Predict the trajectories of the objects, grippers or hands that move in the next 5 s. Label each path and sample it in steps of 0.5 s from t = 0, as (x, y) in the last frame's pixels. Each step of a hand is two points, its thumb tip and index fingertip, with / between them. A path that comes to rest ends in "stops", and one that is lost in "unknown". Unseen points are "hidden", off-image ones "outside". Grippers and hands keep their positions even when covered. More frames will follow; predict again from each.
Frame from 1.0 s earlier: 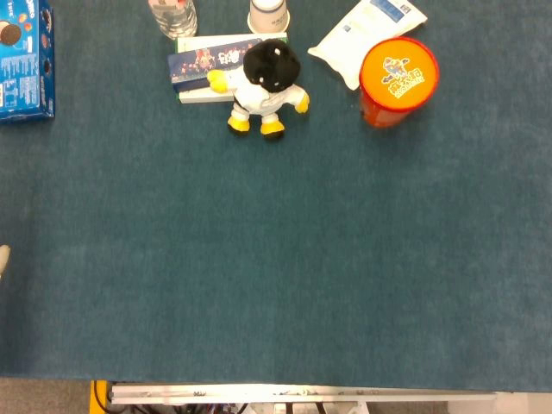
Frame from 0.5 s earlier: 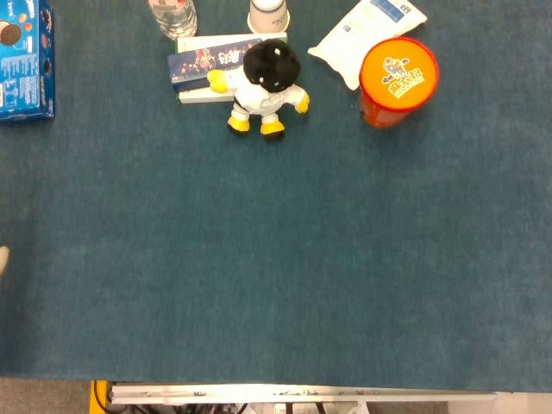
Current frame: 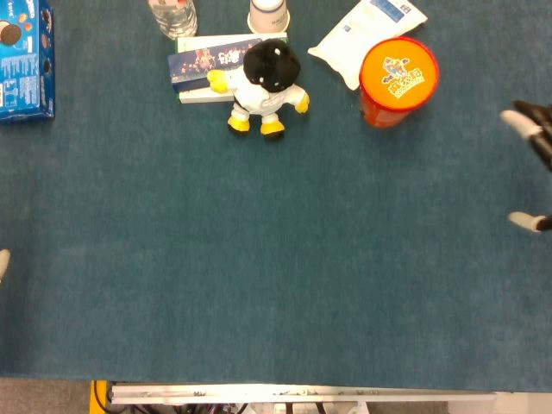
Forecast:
right robot hand: (511, 216)/(503, 114) (408, 187)/(384, 90) (324, 159)/(292, 66) (294, 138)/(264, 47) (279, 130)/(250, 41) (278, 131)/(246, 43) (274, 136)/(243, 48) (279, 140)/(245, 53) (266, 127)/(234, 40) (329, 137)/(294, 40) (491, 173)/(479, 69)

